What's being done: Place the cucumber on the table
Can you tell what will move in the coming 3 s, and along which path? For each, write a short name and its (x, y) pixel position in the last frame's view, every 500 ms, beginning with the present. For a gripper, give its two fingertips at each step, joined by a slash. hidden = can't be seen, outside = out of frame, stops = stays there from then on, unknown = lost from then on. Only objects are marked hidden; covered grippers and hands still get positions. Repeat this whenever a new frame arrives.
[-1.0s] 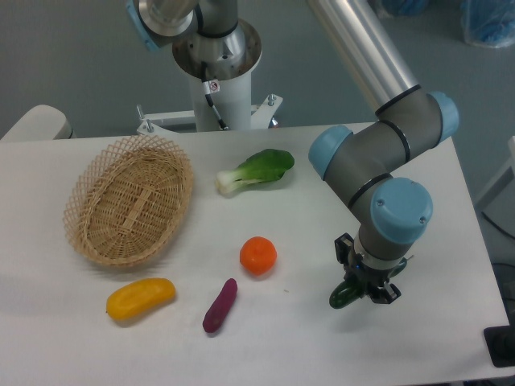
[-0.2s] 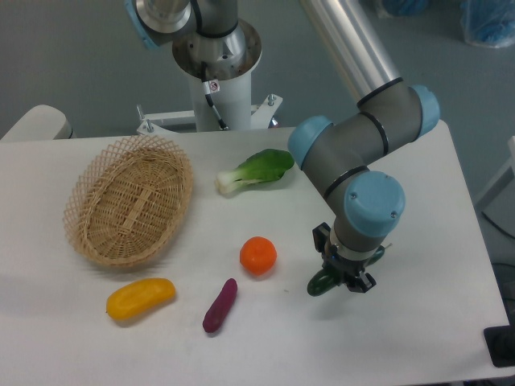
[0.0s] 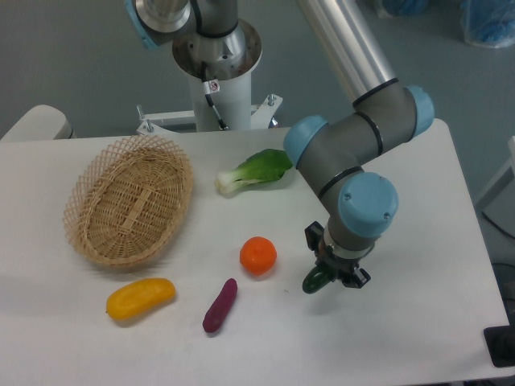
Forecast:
dark green cucumber: (338, 265) (312, 268) (311, 265) (313, 269) stops
gripper: (331, 273)/(325, 266) (309, 279)/(302, 273) (312, 276)/(298, 265) (328, 284)/(292, 257) (355, 290)/(318, 261) (379, 294)/(345, 260) (393, 299)/(362, 262)

